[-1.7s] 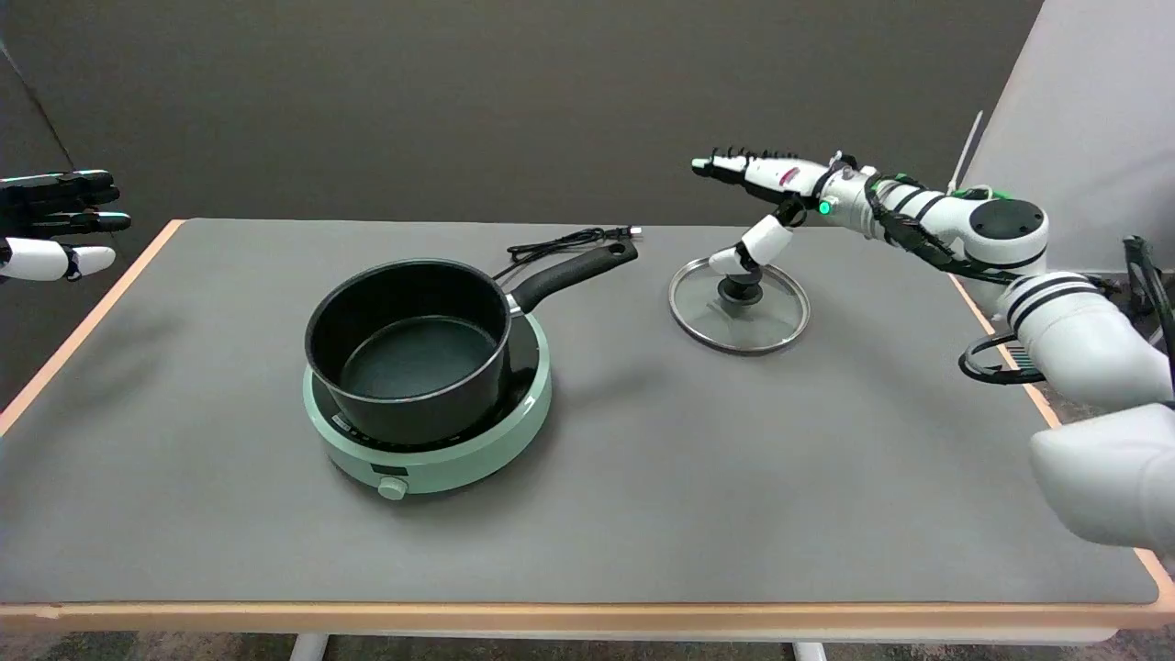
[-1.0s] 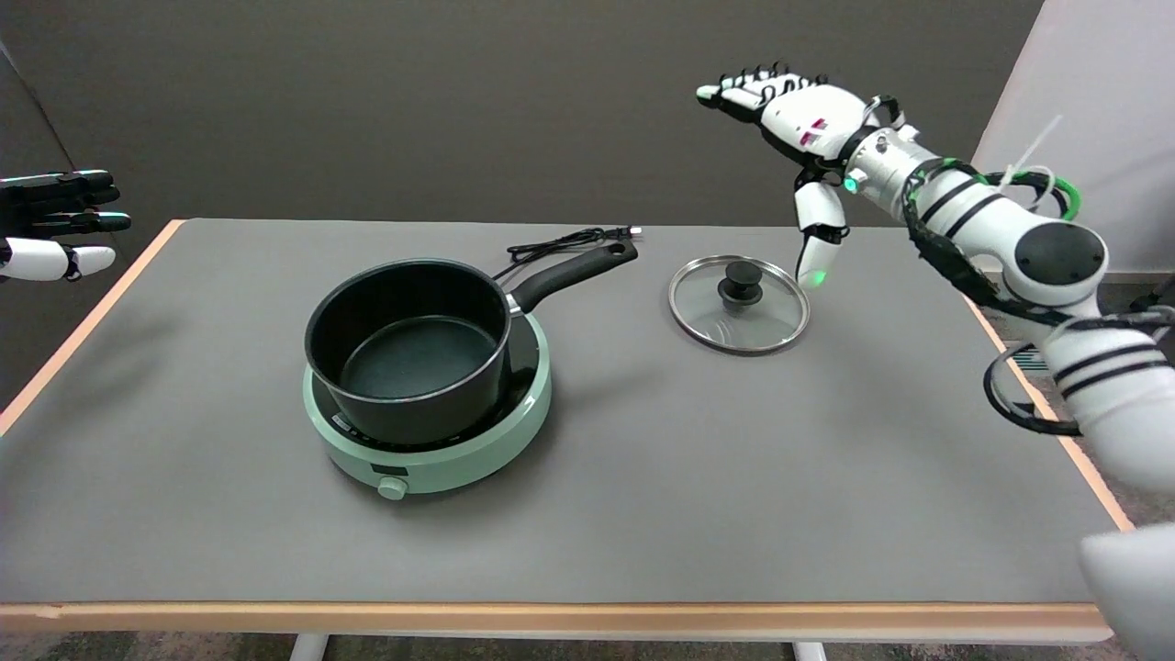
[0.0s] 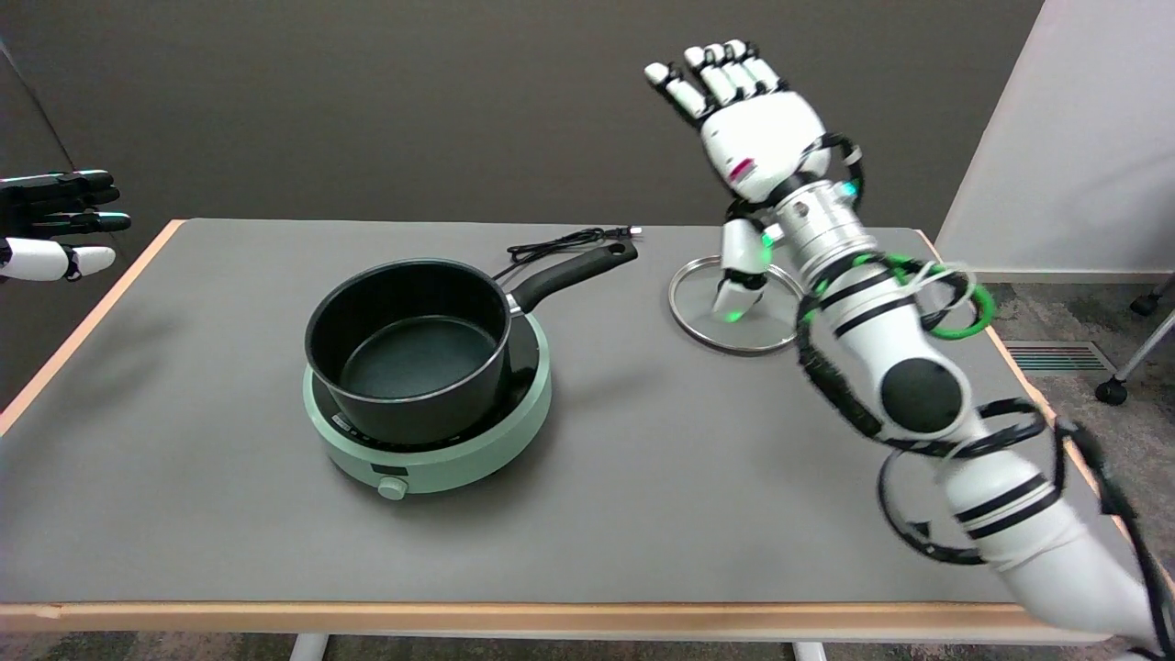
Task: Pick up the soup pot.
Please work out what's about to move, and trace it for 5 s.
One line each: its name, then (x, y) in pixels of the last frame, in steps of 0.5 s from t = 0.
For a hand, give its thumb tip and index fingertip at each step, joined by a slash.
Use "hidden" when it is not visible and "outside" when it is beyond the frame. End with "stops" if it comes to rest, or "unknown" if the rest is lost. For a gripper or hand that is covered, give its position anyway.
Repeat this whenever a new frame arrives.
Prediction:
right robot hand: (723, 318)/(648, 72) (658, 337)/(571, 101) (593, 356)/(494, 130) (581, 369)/(481, 162) (570, 381)/(469, 194) (579, 388)/(480, 212) (588, 382)/(489, 218) (597, 373)/(501, 232) (599, 374)/(517, 253) (589, 378)/(529, 260) (580, 368)/(544, 261)

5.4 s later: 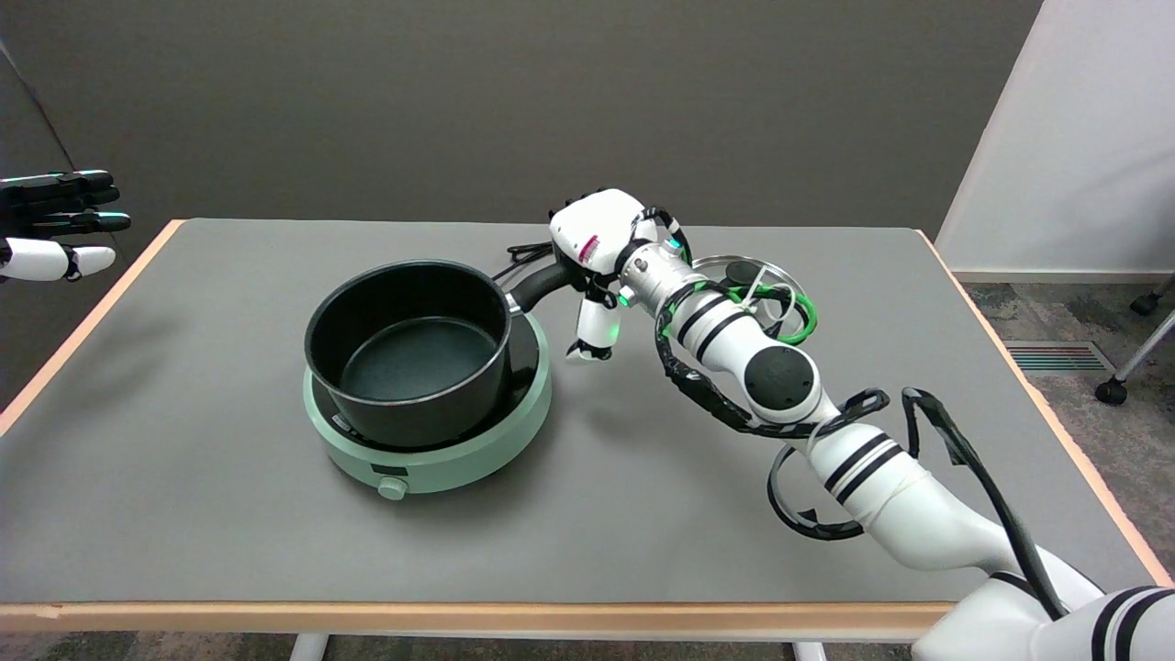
right robot hand: (573, 360)/(556, 263) (571, 337)/(564, 264) (569, 313)/(572, 265) (570, 296)/(579, 265) (577, 289)/(587, 263) (578, 288)/(587, 263) (563, 302)/(571, 261) (560, 314)/(554, 255) (552, 312)/(539, 239) (540, 328)/(522, 248) (528, 344)/(524, 267)

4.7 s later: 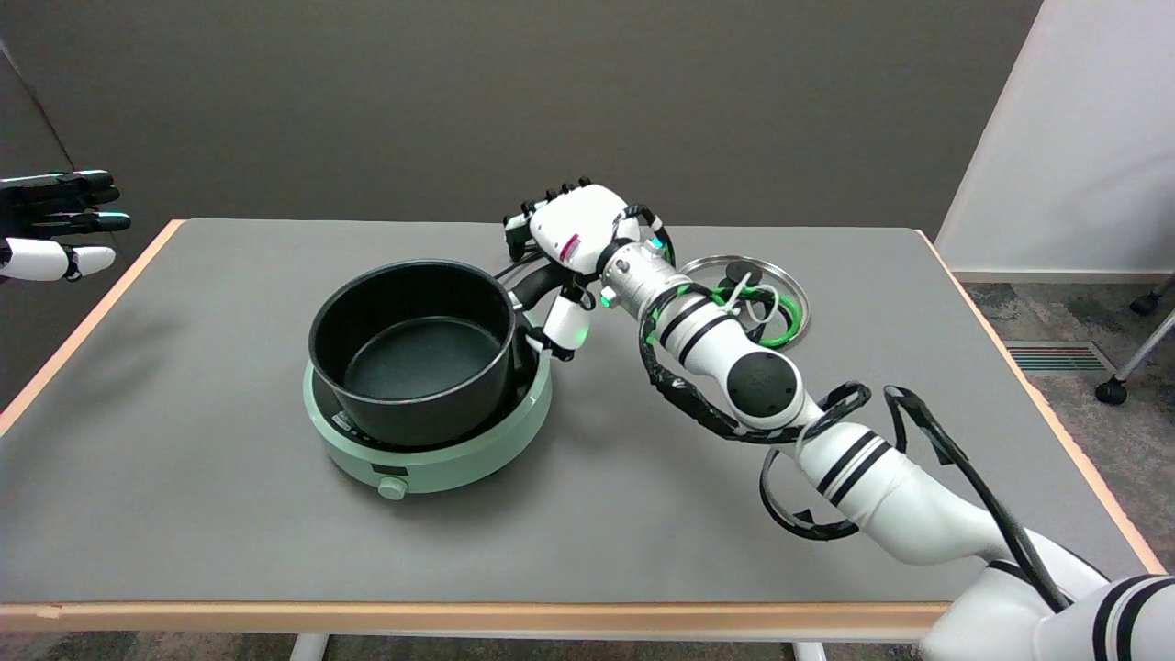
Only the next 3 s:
black soup pot: (422, 349) (424, 349) (427, 347) (435, 343) (446, 332) (461, 320) (495, 290)
right robot hand: (534, 338)/(516, 257) (523, 349)/(530, 274) (532, 340)/(540, 277) (545, 320)/(547, 273) (548, 304)/(556, 266) (563, 288)/(571, 257) (600, 264)/(610, 238)

